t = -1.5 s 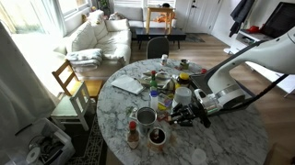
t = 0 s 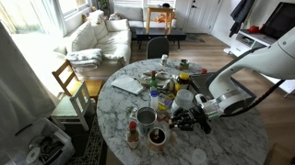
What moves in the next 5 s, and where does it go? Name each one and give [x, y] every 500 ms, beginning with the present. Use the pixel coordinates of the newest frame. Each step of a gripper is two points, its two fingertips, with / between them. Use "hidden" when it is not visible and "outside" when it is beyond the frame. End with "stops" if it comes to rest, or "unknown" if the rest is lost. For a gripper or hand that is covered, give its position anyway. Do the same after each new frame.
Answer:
gripper: [168, 124]/[170, 128] [169, 124]/[171, 128] [170, 124]/[172, 128] [168, 128]/[171, 133] [168, 128]/[171, 133] [170, 129]/[172, 134] [172, 129]/[174, 134] [173, 129]/[176, 134] [171, 125]/[173, 130] [168, 120]/[170, 125] [165, 121]/[167, 125]

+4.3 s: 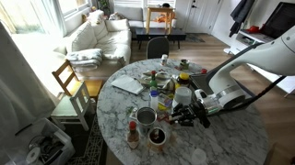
wooden block: [171, 118] [169, 119] [168, 119] [169, 121] [170, 124] [171, 125] [173, 126] [176, 126] [180, 125] [181, 129] [179, 130]
gripper: [168, 120]/[170, 124] [166, 122]/[168, 127] [165, 121]/[167, 125] [166, 123]/[168, 128] [167, 125]/[169, 130] [168, 126]/[171, 132] [171, 131]/[173, 135] [173, 129]/[176, 133] [179, 128]/[181, 132] [184, 128]/[187, 133] [187, 127]/[195, 140]

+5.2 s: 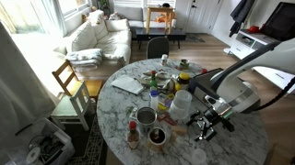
wooden block: [179, 130] [179, 130] [179, 130] [179, 130] [178, 130] [178, 130] [177, 129] [175, 126] [178, 128] [185, 132] [188, 130]
gripper: [187, 127]/[195, 141] [185, 127]/[189, 137] [184, 129]/[186, 134] [184, 126]/[186, 132] [184, 124]/[187, 130] [183, 118]/[189, 132] [180, 122]/[185, 133] [180, 123]/[182, 127] [183, 125]/[186, 130] [191, 128]/[194, 132] [193, 125]/[196, 129]

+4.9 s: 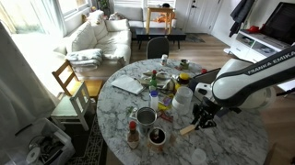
wooden block: [187, 130] [190, 131] [192, 126] [196, 125] [197, 126] hidden hidden hidden hidden hidden hidden
gripper: [193, 125]/[196, 130] [195, 124]/[199, 129] [197, 119]/[201, 124] [200, 116]/[204, 121] [200, 117]/[204, 121] [204, 113]/[208, 117] [202, 114]/[206, 118] [203, 113]/[207, 117] [201, 114]/[205, 118] [200, 113]/[207, 121] [198, 108]/[210, 121]

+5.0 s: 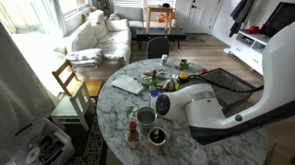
gripper: [198, 108]/[210, 121] [203, 102]/[214, 117] [204, 105]/[211, 120] [207, 107]/[208, 121] [204, 113]/[199, 125] [201, 111]/[192, 121] [201, 111]/[192, 121] [205, 111]/[194, 118] [205, 115]/[199, 118] [207, 115]/[199, 119] [209, 114]/[200, 119]

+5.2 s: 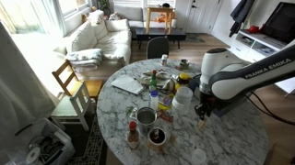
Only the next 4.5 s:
wooden block: [201, 123] [201, 123] [200, 123] [189, 126] [184, 133] [183, 134] [181, 135] [179, 135] [178, 135] [177, 137]
gripper: [208, 115]/[202, 119] [209, 119]/[204, 122] [206, 120]/[203, 122] [195, 123]/[193, 124] [191, 129]/[189, 131] [190, 129]/[188, 131] [188, 131]/[186, 133] [187, 131]/[185, 133] [184, 132]/[182, 134] [184, 132]/[181, 134]

